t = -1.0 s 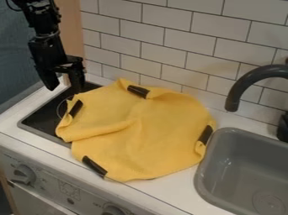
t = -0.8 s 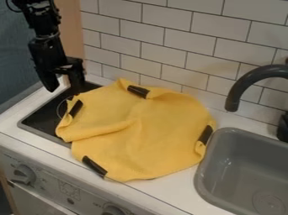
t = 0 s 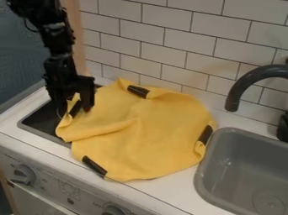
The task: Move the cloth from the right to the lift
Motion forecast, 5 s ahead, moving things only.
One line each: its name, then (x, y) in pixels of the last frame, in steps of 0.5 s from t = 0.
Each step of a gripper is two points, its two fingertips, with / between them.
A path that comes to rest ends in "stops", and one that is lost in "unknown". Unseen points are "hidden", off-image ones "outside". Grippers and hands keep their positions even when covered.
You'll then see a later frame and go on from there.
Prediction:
yellow cloth with black tape: (138, 130) (138, 130) (139, 130) (139, 130) (141, 130) (143, 131) (146, 131) stops
black robot gripper: (63, 112)/(87, 111) (68, 114)/(78, 115) (72, 114)/(77, 117) (74, 115)/(79, 117) (88, 115)/(93, 117) (118, 114)/(123, 116) (149, 113)/(154, 114) (173, 113)/(179, 114) (171, 117)/(184, 118) (166, 113)/(190, 119) (166, 107)/(192, 113)

